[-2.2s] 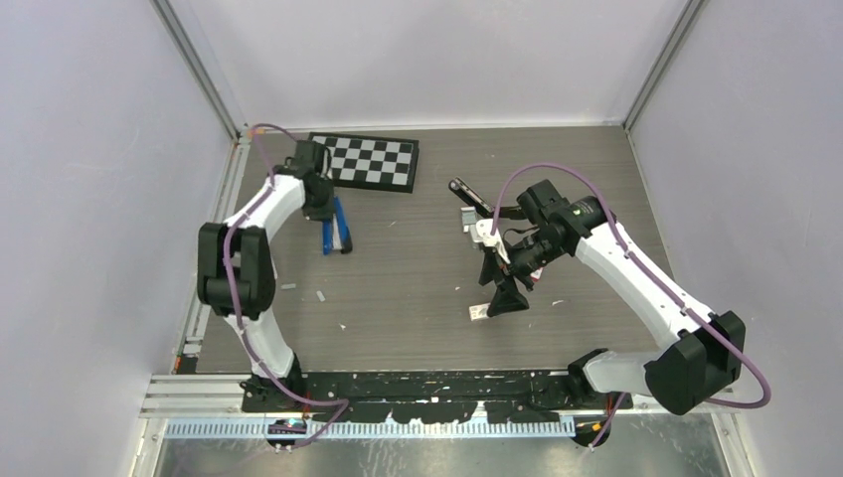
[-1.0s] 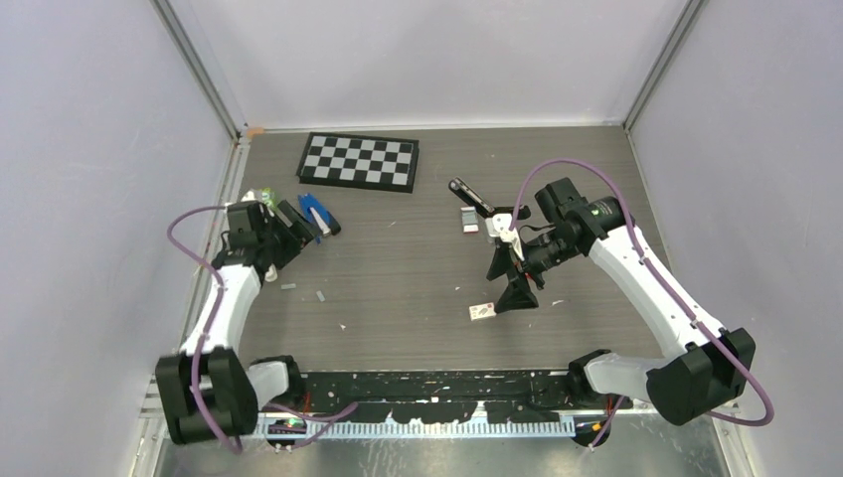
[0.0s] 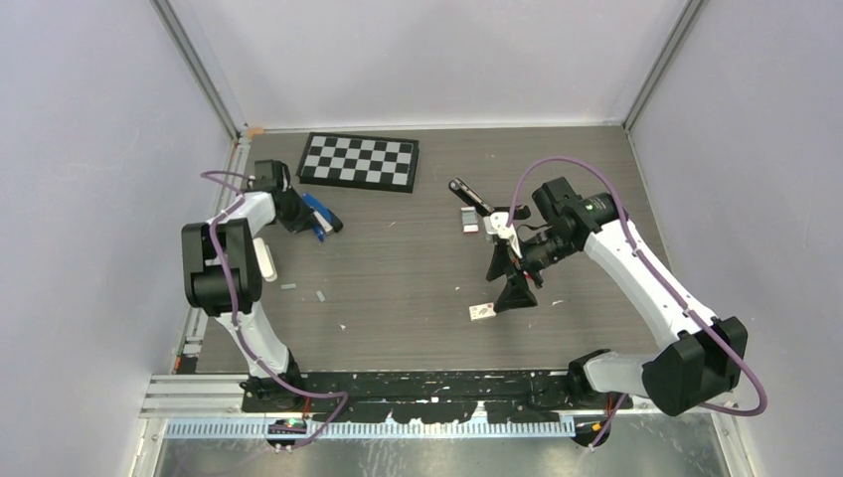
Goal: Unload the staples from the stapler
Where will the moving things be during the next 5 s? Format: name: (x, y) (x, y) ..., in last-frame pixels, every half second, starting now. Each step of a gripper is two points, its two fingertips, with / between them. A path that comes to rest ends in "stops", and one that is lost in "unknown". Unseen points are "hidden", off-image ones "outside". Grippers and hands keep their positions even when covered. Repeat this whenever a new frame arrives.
blue stapler: (320, 216) (363, 227) (394, 230) (393, 227) (407, 220) (404, 230) stops
robot's left gripper: (317, 225)/(319, 224) (359, 243)/(359, 242) (390, 241)/(390, 240) (390, 241)/(392, 238) (335, 231)/(357, 221) (315, 261)/(344, 251) (324, 290)/(338, 279) (314, 293)/(331, 281) (341, 231)/(363, 229) (342, 244)/(364, 251) (401, 221)/(407, 253)
robot's right gripper: (494, 308)/(487, 279) (449, 261)/(458, 246) (397, 231)/(418, 230) (400, 232)/(406, 233) (410, 225)/(418, 219) (403, 235)/(417, 213) (436, 252)/(448, 220) (454, 256)/(465, 230) (455, 256)/(466, 229) (456, 255)/(467, 228) (466, 248)/(477, 222)

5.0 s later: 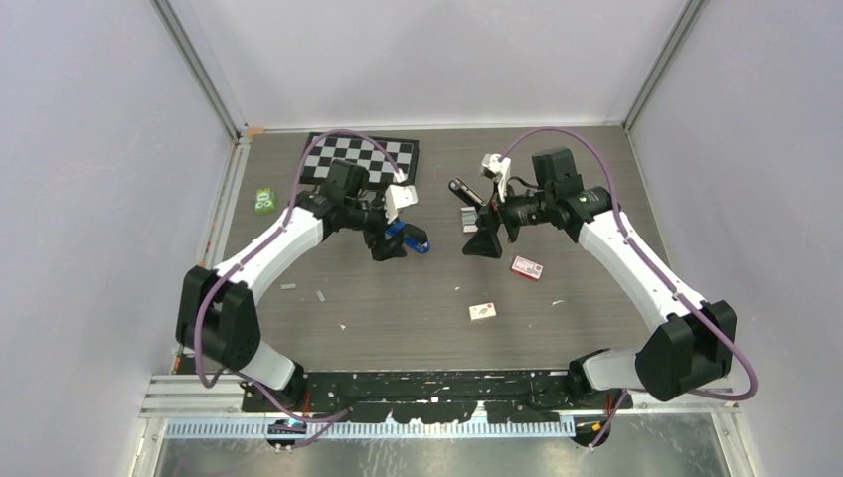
blue stapler: (403, 233) (403, 234) (403, 235) (402, 236) (402, 249) (402, 272) (406, 277) (409, 276) (407, 262) (405, 244) (389, 224)
robot's left gripper: (399, 224)/(407, 255) (417, 219)/(413, 247) (421, 225)/(418, 246) (420, 224)/(419, 243) (416, 231)/(417, 240) (404, 256)/(408, 266) (411, 259)/(414, 269) (412, 261)/(415, 271) (361, 223)/(367, 228) (329, 187)/(329, 187) (317, 177)/(333, 182)
robot's right gripper: (464, 250)/(475, 224) (472, 243)/(483, 218) (473, 242)/(485, 217) (473, 242)/(485, 217) (473, 245)/(483, 218) (452, 281)/(450, 248) (432, 298)/(423, 265) (428, 284)/(425, 269) (425, 269)/(428, 255) (425, 258)/(429, 244) (405, 239)/(410, 225)

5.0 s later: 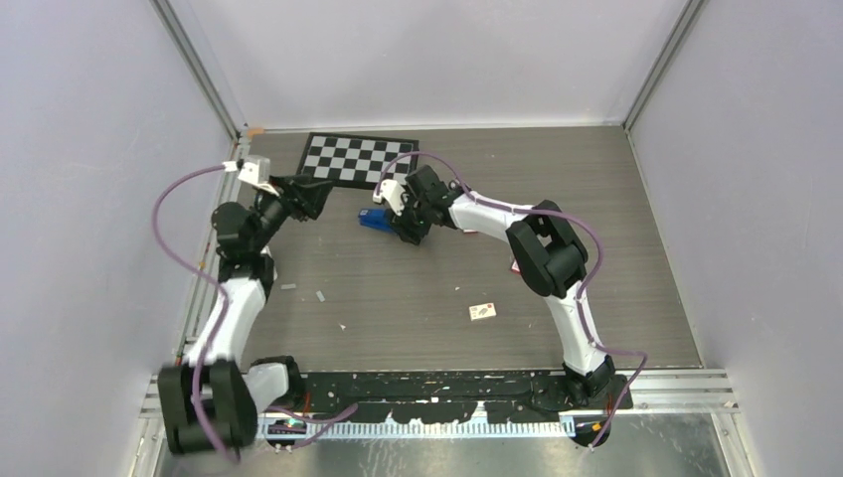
robot's left gripper: (311, 176)/(331, 182) (302, 246)/(326, 235) (305, 307)/(325, 292) (305, 297)/(323, 286) (311, 294)/(324, 285) (312, 295)/(324, 286) (311, 296)/(324, 286) (301, 286)/(321, 271) (291, 284)/(313, 269) stops
robot's right gripper: (404, 240)/(411, 223) (413, 243)/(425, 212) (462, 271)/(470, 236) (455, 273)/(463, 241) (455, 274)/(462, 242) (455, 275)/(462, 244) (456, 275)/(463, 244) (457, 249)/(488, 232) (452, 221)/(483, 212) (457, 224)/(483, 220) (460, 224)/(472, 221)

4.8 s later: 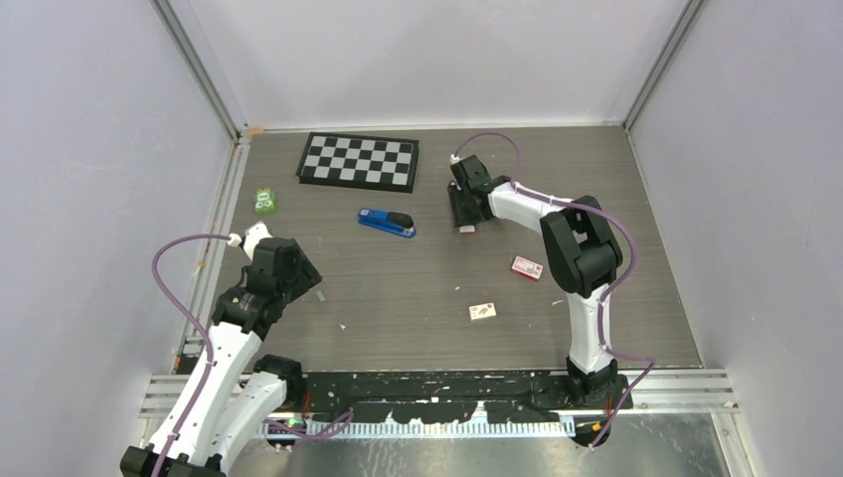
small open tray of staples: (466, 219) (458, 245) (450, 268) (444, 278) (442, 279) (441, 279) (435, 282) (435, 283) (431, 283) (404, 297) (394, 284)
robot's left gripper: (293, 285)/(314, 270) (293, 285)/(315, 270) (296, 284)/(318, 270) (314, 287)/(335, 275) (363, 300)/(364, 300) (400, 306)/(400, 306) (421, 284)/(423, 283) (385, 264)/(397, 262) (346, 282)/(370, 283) (345, 292)/(368, 292) (335, 294)/(361, 293)
robot's right gripper: (459, 224)/(473, 221) (459, 239)/(470, 234) (442, 279)/(449, 268) (435, 288)/(445, 272) (466, 262)/(467, 261) (461, 279)/(461, 279) (447, 293)/(447, 293) (440, 297)/(441, 297) (459, 305)/(458, 304) (445, 305)/(445, 304) (425, 289)/(425, 288)

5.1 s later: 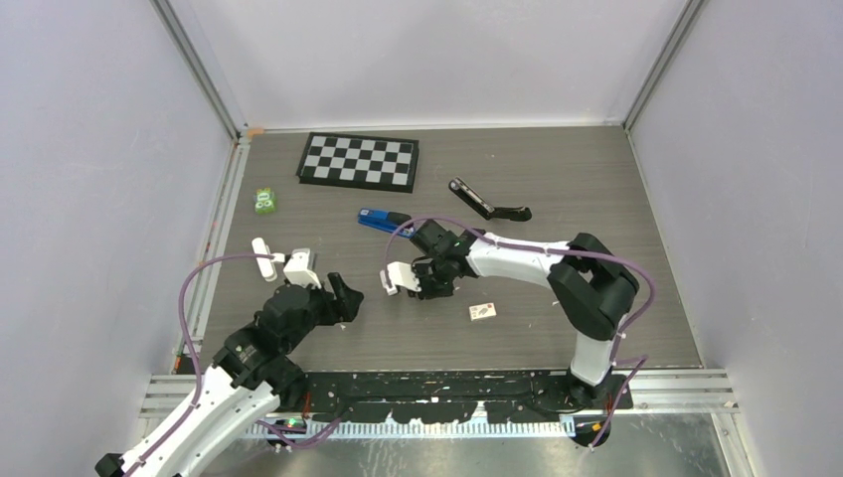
small open tray of staples: (391, 281) (421, 277) (429, 275) stops
short silver staple strip: hidden hidden (320, 295) (320, 295) (320, 295) (320, 295) (320, 295) (322, 297) (338, 293) (377, 270) (417, 246)
robot's left gripper: (334, 295)/(362, 294) (327, 314)/(346, 307) (308, 299)/(326, 288) (313, 297)/(327, 289) (315, 294)/(321, 290) (315, 294)/(321, 290) (314, 298)/(321, 293) (314, 301)/(319, 298) (329, 292)/(333, 290) (381, 260)/(384, 259) (417, 239)/(419, 239)
robot's right gripper: (428, 296)/(428, 295) (449, 265)/(454, 238) (445, 272)/(452, 249) (445, 275)/(451, 252) (445, 276)/(451, 254) (445, 277)/(450, 255) (445, 278)/(450, 257) (445, 280)/(450, 258) (442, 280)/(445, 260) (435, 275)/(438, 259) (432, 258)/(434, 249)

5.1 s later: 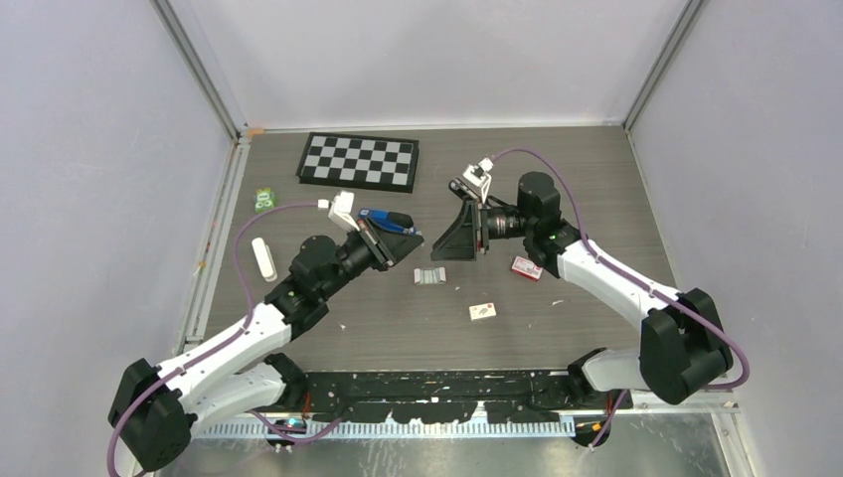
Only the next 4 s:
short silver staple strip: (423, 242) (425, 245) (433, 253) (437, 256) (437, 256) (437, 256) (437, 256) (437, 256) (444, 256)
robot's left gripper: (419, 237)/(421, 237) (420, 238)/(421, 238) (431, 246)/(432, 246) (435, 249)/(436, 249) (435, 248)/(436, 249) (434, 248)/(435, 249) (435, 248)/(436, 248) (433, 248)/(436, 250) (392, 256)/(407, 269)
robot's right gripper: (432, 255)/(433, 247) (436, 239)/(436, 234) (432, 238)/(431, 235) (431, 238)/(430, 237) (429, 241)/(428, 240) (429, 242)/(428, 241) (429, 241)/(428, 240) (428, 244)/(427, 243) (438, 243)/(439, 242)

